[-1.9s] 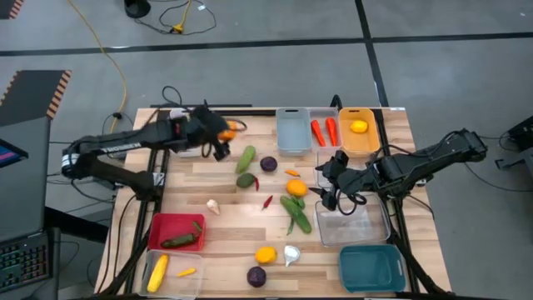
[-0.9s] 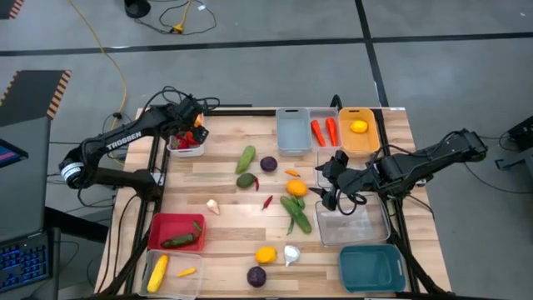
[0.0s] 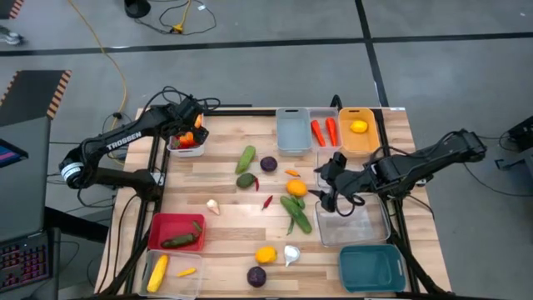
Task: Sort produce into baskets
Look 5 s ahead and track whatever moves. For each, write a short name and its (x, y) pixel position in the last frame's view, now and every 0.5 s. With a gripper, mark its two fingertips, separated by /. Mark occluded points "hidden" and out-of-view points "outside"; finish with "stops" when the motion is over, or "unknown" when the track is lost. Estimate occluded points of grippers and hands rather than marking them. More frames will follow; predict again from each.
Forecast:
light green cucumber: (246, 159) (246, 159) (246, 159) (246, 159) (246, 159) (246, 159) (245, 159) (245, 156) (248, 146) (256, 132) (271, 121)
robot's right gripper: (308, 191)/(314, 172) (296, 201)/(301, 182) (275, 194)/(281, 175) (254, 174)/(258, 155) (251, 165)/(248, 147) (251, 164)/(244, 148) (255, 161)/(250, 150) (256, 161)/(252, 153) (254, 161)/(250, 153) (268, 138)/(267, 129) (291, 123)/(295, 115)

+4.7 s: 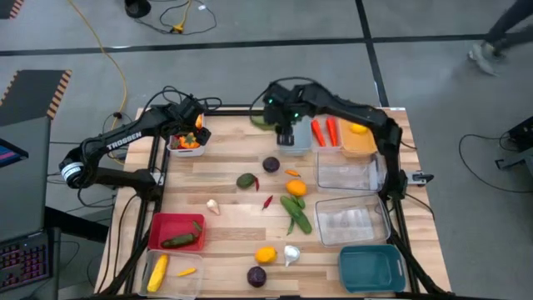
light green cucumber: (265, 122) (275, 121) (285, 119) (290, 136) stops
robot's left gripper: (185, 121)/(203, 132) (185, 121)/(203, 132) (185, 121)/(203, 132) (196, 118)/(211, 131) (229, 139)/(235, 159) (257, 171)/(259, 192) (268, 189)/(270, 208) (267, 195)/(269, 208) (267, 197)/(269, 206) stops
robot's right gripper: (277, 130)/(277, 120) (293, 122)/(297, 114) (292, 122)/(298, 113) (291, 123)/(298, 113) (288, 117)/(294, 105) (293, 145)/(297, 131) (297, 172)/(301, 158) (291, 192)/(294, 177) (285, 206)/(287, 191) stops

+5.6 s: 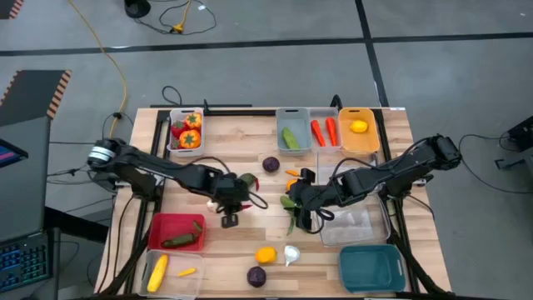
red chili pepper: (244, 207) (202, 222) (191, 225) (189, 227) (189, 227) hidden hidden hidden hidden hidden hidden
robot's left gripper: (242, 207)/(242, 210) (198, 222)/(199, 224) (179, 220)/(181, 224) (181, 213)/(185, 224) (183, 213)/(186, 224) (185, 209)/(189, 221) stops
robot's right gripper: (284, 209)/(286, 194) (284, 209)/(286, 194) (284, 209)/(286, 194) (284, 209)/(286, 194) (284, 209)/(286, 194) (279, 206)/(281, 190) (279, 193)/(284, 178) (281, 201)/(287, 187) (284, 210)/(290, 197) (287, 212)/(294, 199) (288, 213)/(294, 201)

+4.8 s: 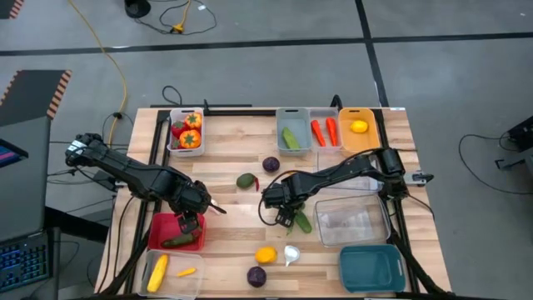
dark green cucumber: (296, 214) (298, 214) (296, 214) (290, 206) (288, 173) (289, 140) (295, 126) (291, 127) (292, 131) stops
robot's left gripper: (188, 207)/(192, 219) (188, 207)/(192, 219) (188, 207)/(192, 219) (188, 207)/(192, 219) (189, 206)/(193, 218) (189, 204)/(193, 216) (190, 204)/(193, 216) (196, 205)/(199, 217) (204, 193)/(210, 204) (210, 194)/(211, 206) (211, 197)/(210, 210)
robot's right gripper: (288, 213)/(294, 200) (289, 211)/(293, 203) (288, 210)/(291, 204) (276, 204)/(278, 198) (271, 160)/(274, 154) (283, 128)/(287, 124) (287, 115)/(292, 111) (285, 118)/(293, 112) (288, 120)/(296, 113) (289, 128)/(296, 119) (296, 132)/(302, 121)

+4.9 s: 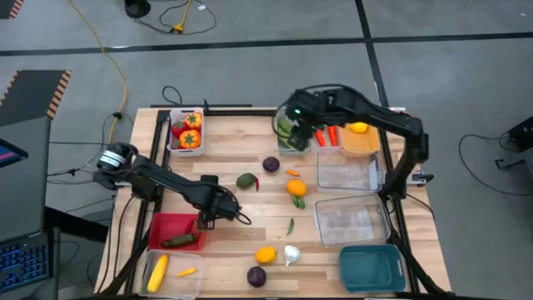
cream garlic bulb: hidden hidden hidden hidden hidden hidden hidden hidden hidden (300, 164) (320, 162)
robot's left gripper: (211, 197)/(210, 210) (213, 197)/(212, 209) (214, 198)/(214, 210) (216, 199)/(216, 210) (215, 199)/(215, 209) (213, 201)/(213, 208) (213, 202)/(213, 207) (236, 204)/(235, 209) (278, 193)/(279, 199) (298, 163)/(299, 169) (316, 156)/(317, 161)
robot's right gripper: (294, 129)/(301, 118) (307, 150)/(313, 137) (310, 181)/(316, 169) (296, 208)/(301, 195) (295, 216)/(299, 202) (295, 216)/(299, 203) (295, 216)/(299, 202) (298, 211)/(302, 197) (307, 192)/(310, 178) (303, 178)/(307, 165) (300, 175)/(303, 160)

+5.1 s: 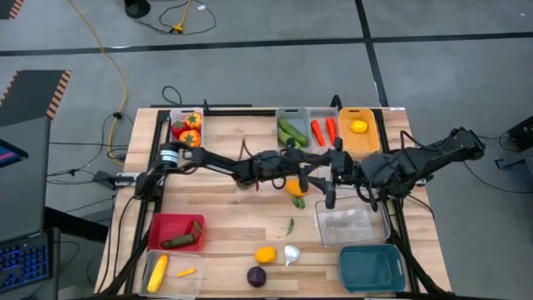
cream garlic bulb: (325, 162) hidden hidden hidden hidden hidden (335, 176) stops
robot's left gripper: (321, 157)/(322, 162) (332, 160)/(335, 168) (323, 164)/(325, 178) (283, 158)/(286, 174) (240, 180)/(243, 195) (231, 191)/(233, 206) stops
robot's right gripper: (300, 175)/(303, 160) (301, 179)/(304, 164) (304, 190)/(306, 174) (305, 195)/(306, 179) (305, 202)/(305, 183) (303, 209)/(302, 182) (291, 242)/(287, 217) (291, 259)/(285, 236) (293, 264)/(287, 241) (293, 264)/(288, 243) (292, 260)/(289, 246)

